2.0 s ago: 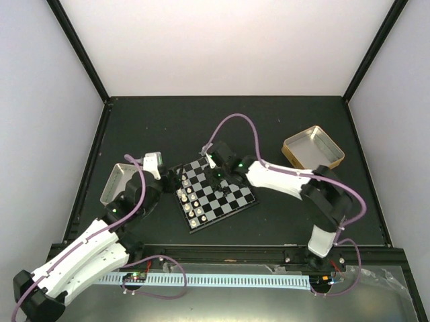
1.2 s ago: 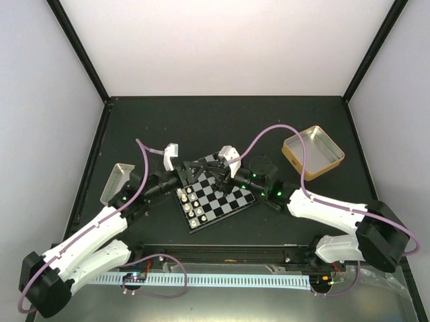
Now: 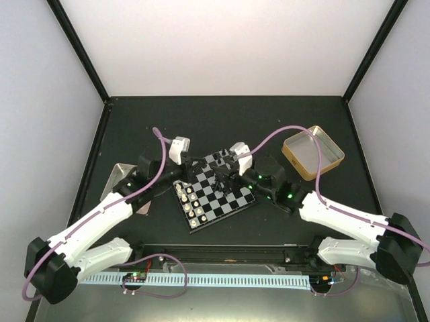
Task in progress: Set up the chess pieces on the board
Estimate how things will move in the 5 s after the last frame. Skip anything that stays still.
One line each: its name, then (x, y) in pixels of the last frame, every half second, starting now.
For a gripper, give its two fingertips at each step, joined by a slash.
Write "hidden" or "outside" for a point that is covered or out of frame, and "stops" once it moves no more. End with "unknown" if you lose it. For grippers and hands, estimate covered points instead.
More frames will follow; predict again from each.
black chess piece: (205, 163) (221, 155) (224, 157) (226, 159) (226, 159) (226, 159) (226, 159) (226, 159) (226, 159) hidden hidden
left gripper: (206, 161)/(204, 165) (222, 153)/(219, 157) (226, 155)/(222, 159) (228, 156)/(224, 160) (228, 157)/(224, 161) (229, 158)/(224, 162) (228, 152)/(220, 159) (209, 161)/(201, 170) (192, 169)/(186, 185) (176, 165)/(173, 183) (171, 165)/(170, 182)
right gripper: (214, 178)/(214, 167) (257, 175)/(253, 161) (261, 180)/(259, 166) (260, 181)/(258, 167) (259, 181)/(257, 168) (259, 181)/(257, 168) (257, 180)/(255, 167) (247, 179)/(245, 166) (222, 181)/(224, 172) (211, 180)/(219, 176) (212, 180)/(219, 177)

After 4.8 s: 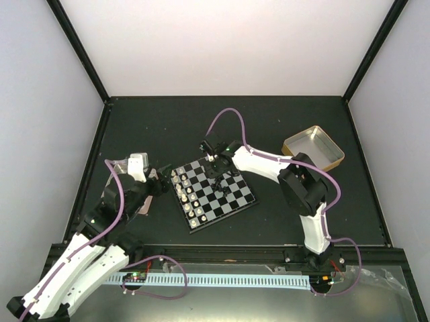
right gripper: (212, 179)/(219, 176) (214, 180)/(219, 178) (216, 174)/(220, 172) (219, 174)/(223, 172) (219, 174)/(224, 172) (220, 173)/(225, 170) (220, 182)/(222, 175) (220, 191)/(218, 181) (220, 190)/(218, 182) (220, 188)/(220, 181) (220, 185)/(222, 181)

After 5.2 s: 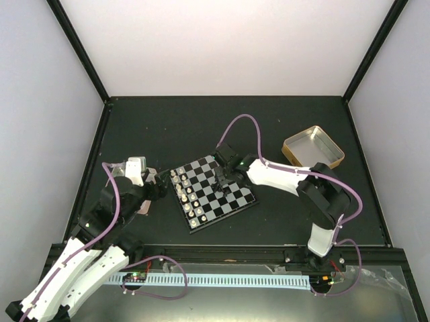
right gripper: (220, 184)/(223, 181) (219, 183)/(224, 179) (219, 181)/(224, 178) (222, 177)/(226, 172) (219, 189)/(217, 180) (216, 196)/(213, 185) (216, 196)/(213, 186) (216, 193)/(214, 185) (221, 191)/(219, 184) stops

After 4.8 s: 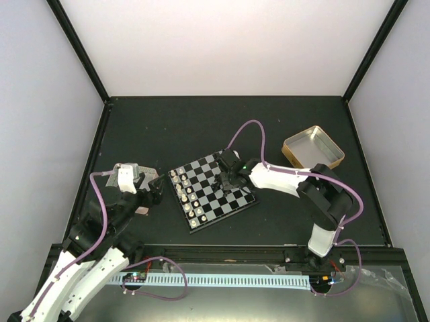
left gripper: (164, 175)/(162, 191) (164, 175)/(162, 191) (164, 175)/(162, 191) (165, 175)/(162, 191) (165, 175)/(162, 191) (165, 175)/(162, 191) (165, 175)/(162, 191) (166, 176)/(163, 192) (173, 178)/(168, 194) (195, 187)/(188, 200) (217, 195)/(208, 204)
right gripper: (224, 191)/(221, 184) (224, 191)/(221, 184) (224, 194)/(221, 185) (225, 196)/(222, 186) (225, 198)/(221, 188) (224, 199)/(220, 188) (223, 199)/(219, 188) (224, 200)/(221, 189) (225, 201)/(222, 190) (229, 199)/(226, 187) (238, 197)/(237, 183)

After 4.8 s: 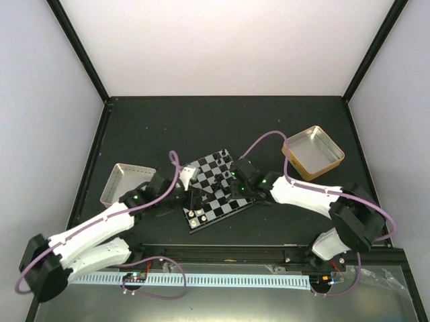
black chess pawn: (228, 198) hidden hidden hidden hidden hidden (220, 179) (220, 167) (221, 163) stops
left gripper: (213, 195)/(204, 205) (224, 196)/(216, 203) (234, 198)/(226, 203) (234, 198)/(229, 203) (234, 199)/(230, 202) (233, 198)/(229, 201) (225, 185)/(222, 188) (221, 164)/(218, 168) (221, 160)/(219, 163) stops
right gripper: (232, 198)/(230, 184) (249, 196)/(250, 182) (262, 195)/(266, 179) (262, 195)/(265, 179) (261, 189)/(265, 172) (267, 182)/(269, 166) (274, 149)/(273, 128) (267, 163)/(260, 143) (246, 175)/(240, 162) (225, 175)/(223, 167) (221, 171)/(221, 164)

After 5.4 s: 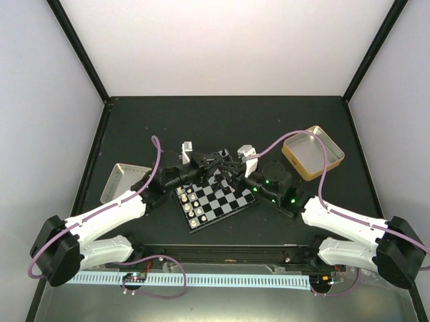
black chess pawn: (221, 164) hidden hidden hidden hidden hidden hidden hidden hidden (247, 191) (247, 191)
left gripper: (223, 158)/(221, 162) (215, 157)/(211, 166) (205, 157)/(200, 169) (194, 157)/(189, 172) (175, 166)/(172, 183) (168, 172)/(166, 188) stops
right gripper: (220, 168)/(221, 164) (225, 173)/(226, 169) (231, 180)/(231, 176) (237, 188)/(237, 183) (241, 193)/(244, 189) (240, 193)/(244, 191) (239, 194)/(244, 191) (238, 194)/(245, 191) (234, 190)/(242, 186) (227, 186)/(235, 182) (218, 190)/(226, 188)

